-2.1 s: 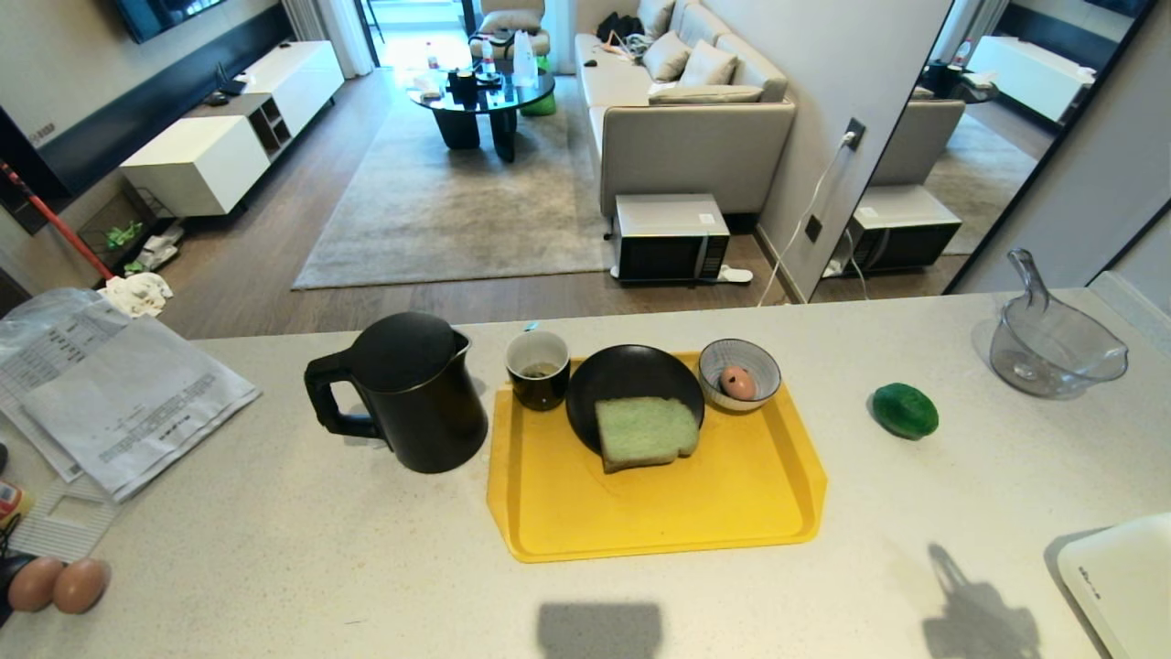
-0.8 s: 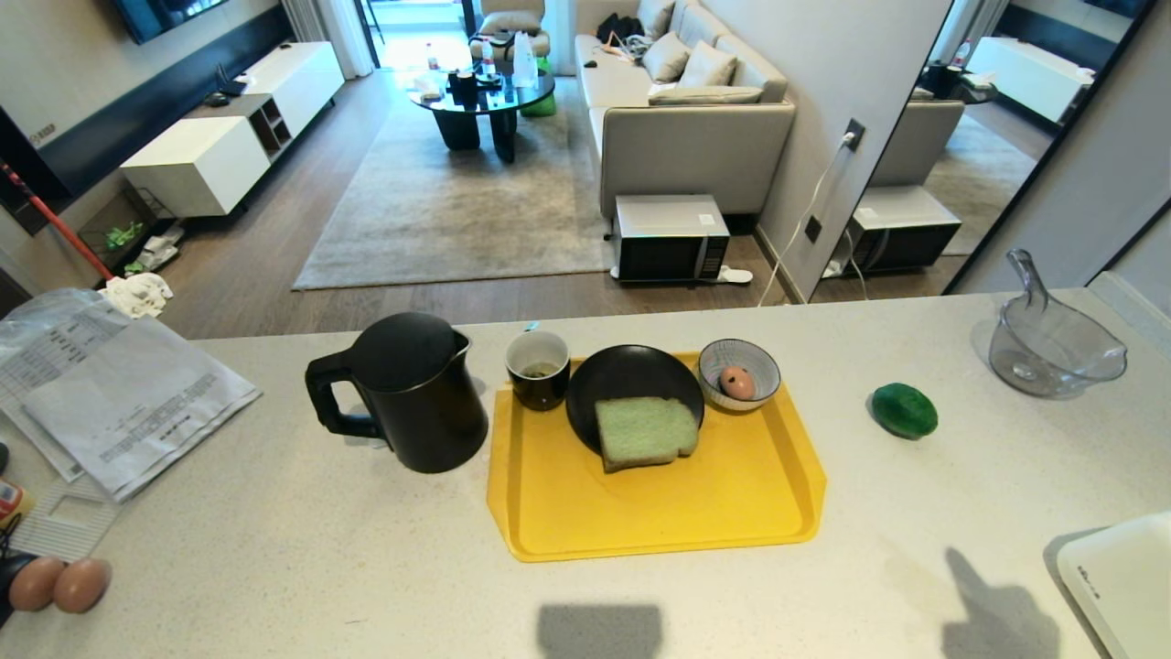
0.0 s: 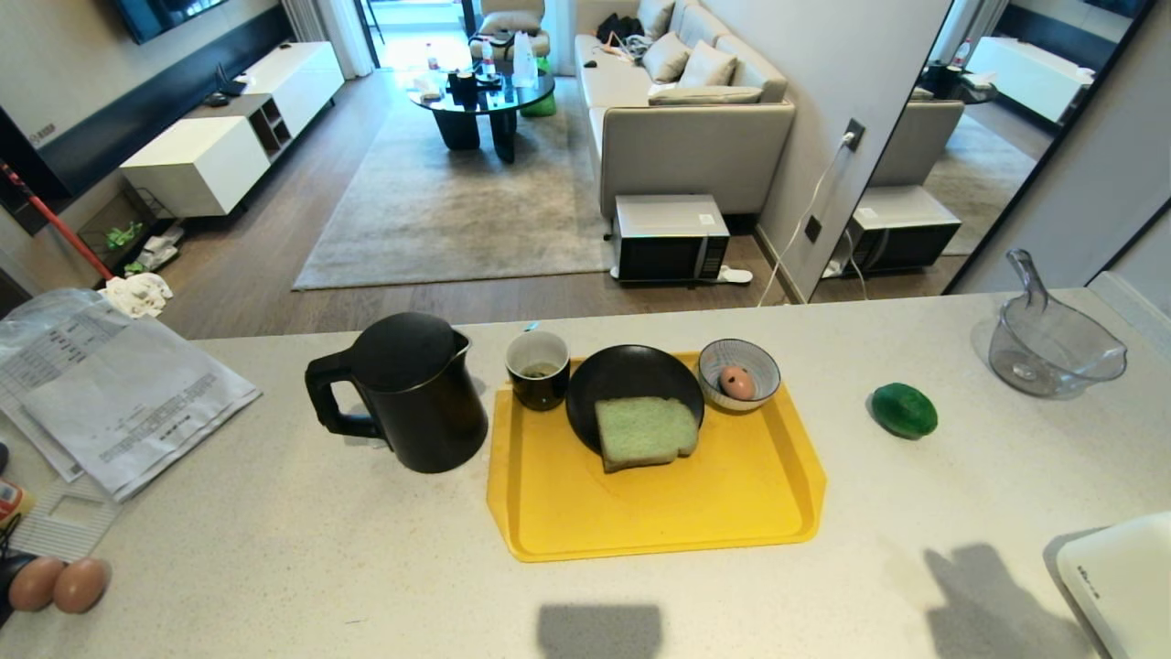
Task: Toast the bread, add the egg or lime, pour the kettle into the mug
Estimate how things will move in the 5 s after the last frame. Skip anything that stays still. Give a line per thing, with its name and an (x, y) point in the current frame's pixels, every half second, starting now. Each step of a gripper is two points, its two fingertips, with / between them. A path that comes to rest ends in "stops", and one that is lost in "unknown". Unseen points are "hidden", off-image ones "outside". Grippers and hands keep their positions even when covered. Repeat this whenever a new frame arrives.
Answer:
robot's right gripper: outside outside (1072, 271)/(1074, 270) (979, 284)/(980, 283) (978, 312)/(980, 312) (985, 340)/(1010, 327) (946, 341)/(1001, 307) (951, 358)/(1016, 317) (975, 355)/(1015, 330) (991, 348)/(992, 347) (987, 347)/(988, 347)

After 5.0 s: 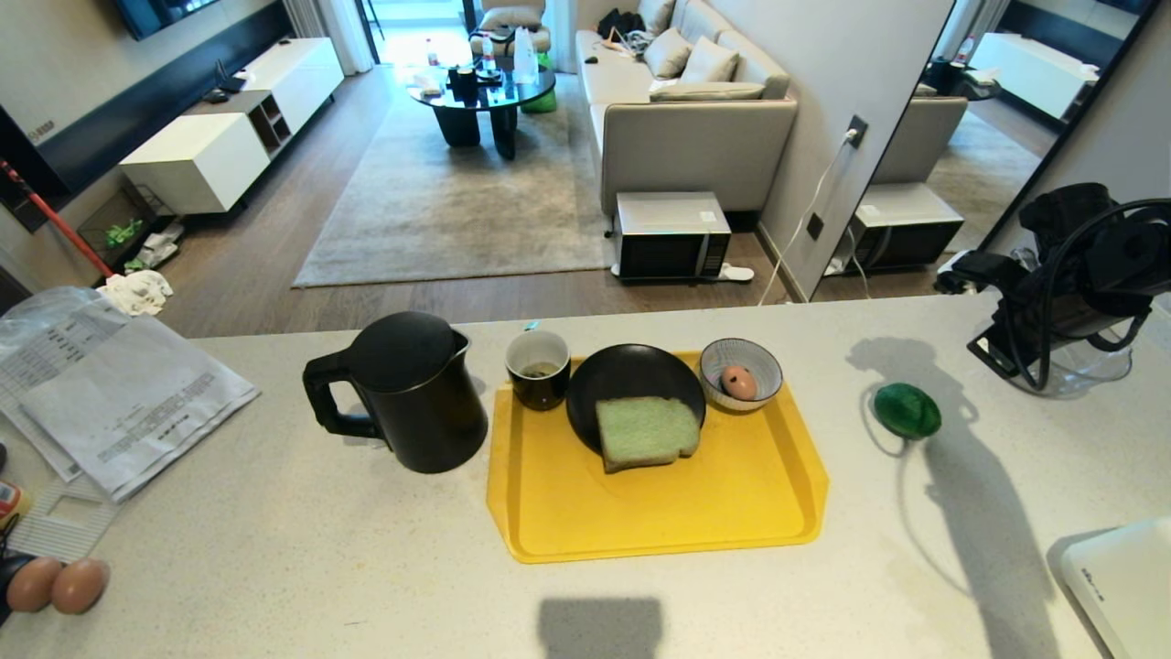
robot's right gripper: (987, 347)/(988, 347) (987, 349)/(988, 348) (986, 353)/(987, 352) (969, 369)/(997, 342) (959, 392)/(1001, 349) (946, 412)/(990, 365) (917, 417)/(960, 368) (899, 425)/(940, 376) (889, 431)/(929, 384) (883, 433)/(923, 387) (879, 437)/(918, 391)

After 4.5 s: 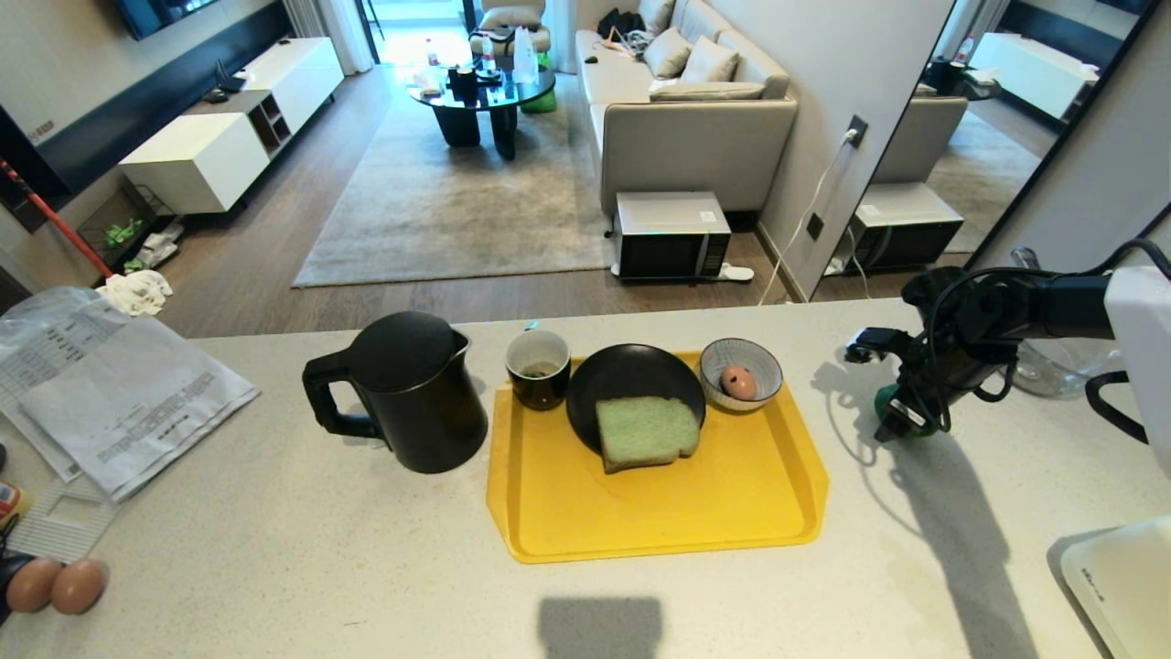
green lime: (906, 410) (906, 410) (906, 410) (906, 410) (906, 410) (906, 412) (913, 406) (950, 412) (969, 448) (945, 480) (899, 490)
robot's right gripper: (883, 434)/(923, 387) (879, 437)/(918, 391) (881, 438)/(921, 392) (885, 436)/(926, 391) (886, 434)/(927, 388) (895, 424)/(918, 397) (901, 420)/(925, 393) (934, 419)/(957, 391) (956, 471)/(977, 444) (919, 495)/(938, 463) (881, 510)/(900, 476)

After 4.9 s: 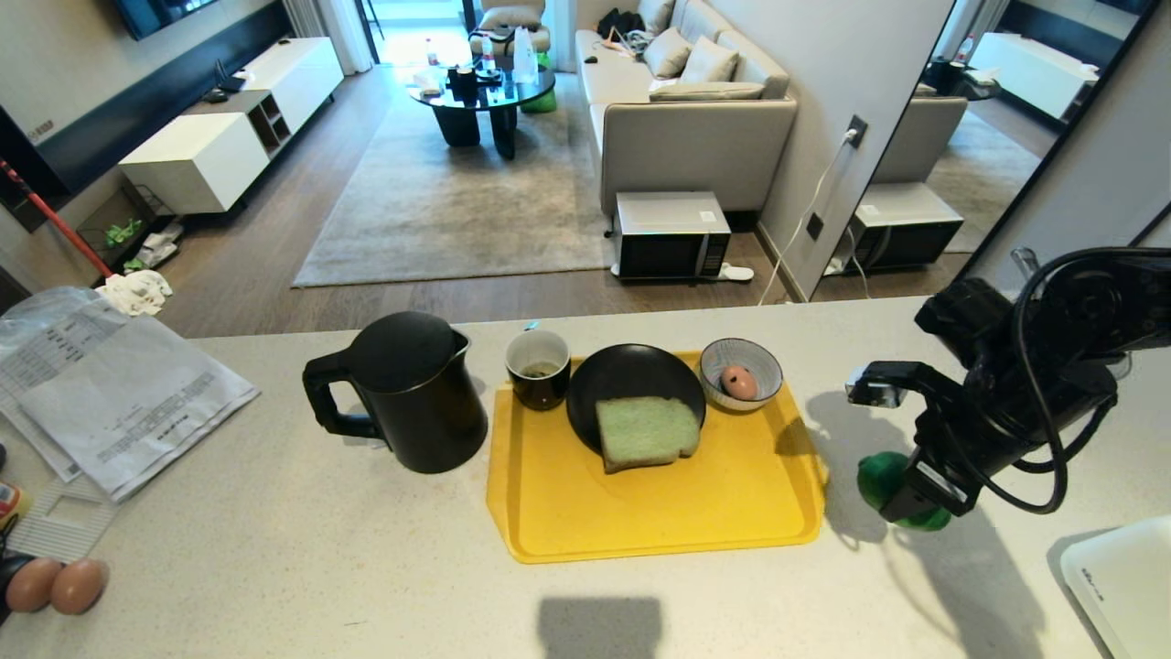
green lime: (904, 491) (865, 485) (825, 480) (796, 487) (776, 485) stops
robot's right gripper: (887, 510)/(906, 476) (853, 500)/(873, 466) (813, 498)/(832, 464) (785, 507)/(804, 471) (764, 505)/(784, 470) (754, 499)/(775, 466) (759, 500)/(781, 465) (758, 508)/(789, 458) (771, 508)/(807, 450) (813, 515)/(852, 446) (900, 450)/(926, 426)

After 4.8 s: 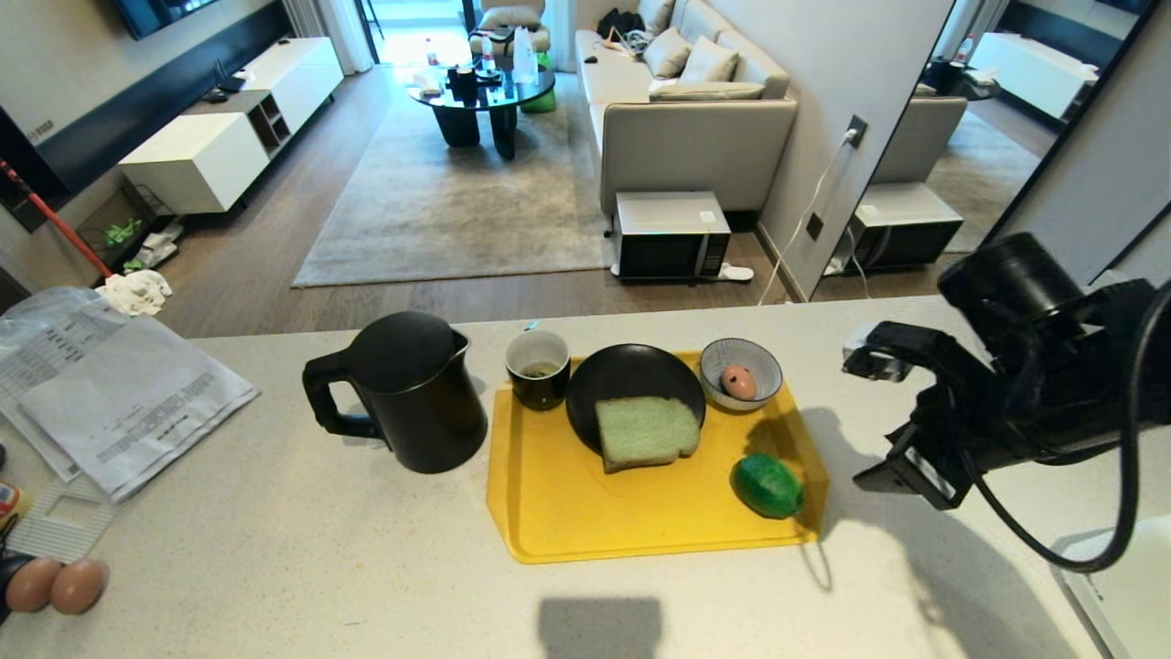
robot's right gripper: (860, 479)/(892, 438) (985, 406)/(986, 405) outside outside outside outside outside stops

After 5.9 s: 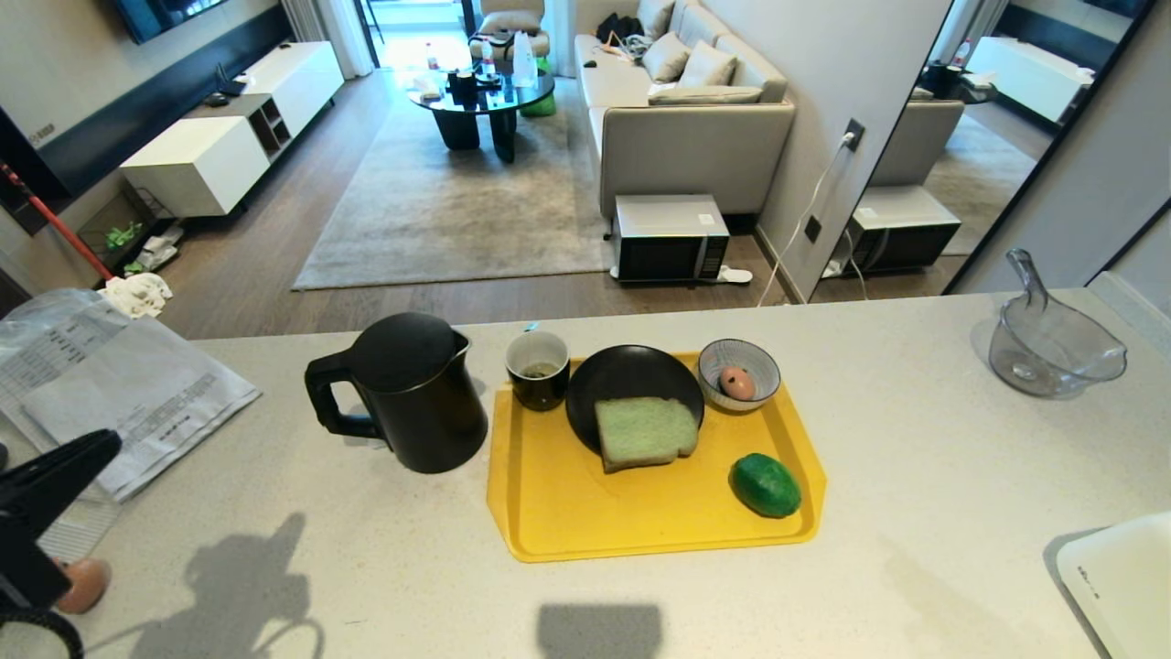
robot's left gripper: (106, 437)/(108, 437) (170, 477)/(172, 477) (174, 520)/(201, 520) (163, 525)/(236, 524) (188, 476)/(269, 475) (218, 471)/(297, 471) (242, 442)/(318, 443) (267, 409)/(340, 412) (299, 401)/(368, 406) stops

